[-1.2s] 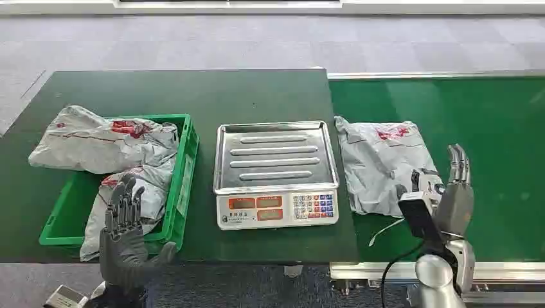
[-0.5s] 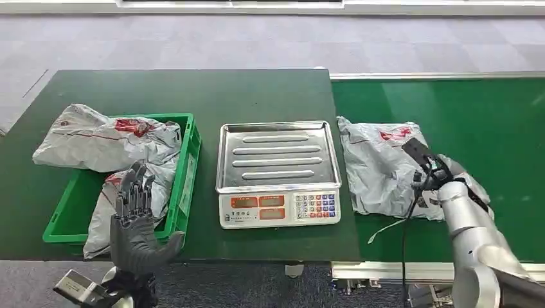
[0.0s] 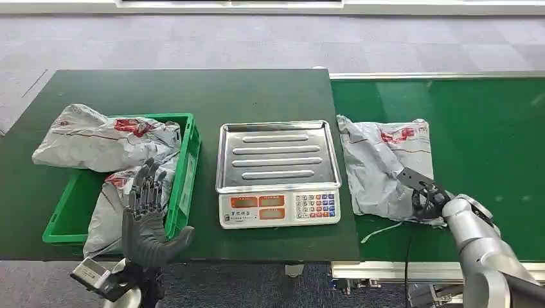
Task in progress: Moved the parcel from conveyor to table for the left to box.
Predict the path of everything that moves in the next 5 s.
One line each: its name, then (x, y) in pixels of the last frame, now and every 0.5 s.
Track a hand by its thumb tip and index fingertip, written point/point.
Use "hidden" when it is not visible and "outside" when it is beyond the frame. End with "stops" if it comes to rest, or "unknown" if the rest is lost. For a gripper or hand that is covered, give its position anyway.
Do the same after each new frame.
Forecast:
grey plastic parcel with red print: (390, 169) (395, 169) (409, 135) (444, 56) (295, 91) (238, 141) (237, 157) (239, 158) (239, 158) (238, 157) (232, 153)
left robot hand: (189, 230)/(163, 174) (191, 230)/(165, 175) (186, 232)/(157, 178) (176, 229)/(144, 176) (177, 225)/(146, 169) (181, 228)/(148, 170) (198, 218)/(172, 161) (241, 188)/(232, 131) (286, 172)/(291, 117) (299, 187)/(321, 150) (297, 185)/(313, 161)
right robot hand: (414, 196)/(422, 189) (416, 196)/(423, 190) (439, 163)/(448, 155) (479, 94)/(490, 83) (351, 84)/(354, 74) (285, 119)/(290, 103) (304, 152)/(314, 117) (343, 167)/(379, 113) (372, 165)/(439, 111) (379, 162)/(456, 112) (377, 162)/(460, 113)

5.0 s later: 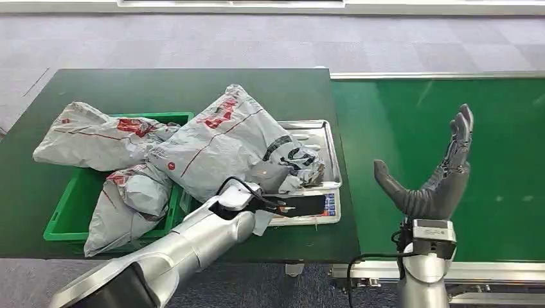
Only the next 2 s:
grey plastic parcel with red print: (232, 153) (234, 155) (245, 148) (184, 90) (84, 93)
left robot hand: (297, 185)/(313, 161) (296, 174)/(303, 158) (304, 156)/(309, 140) (235, 69)/(230, 44) (109, 72)/(100, 48)
right robot hand: (377, 162)/(460, 113) (376, 160)/(461, 113) (376, 160)/(461, 113) (384, 162)/(468, 118) (391, 172)/(469, 128)

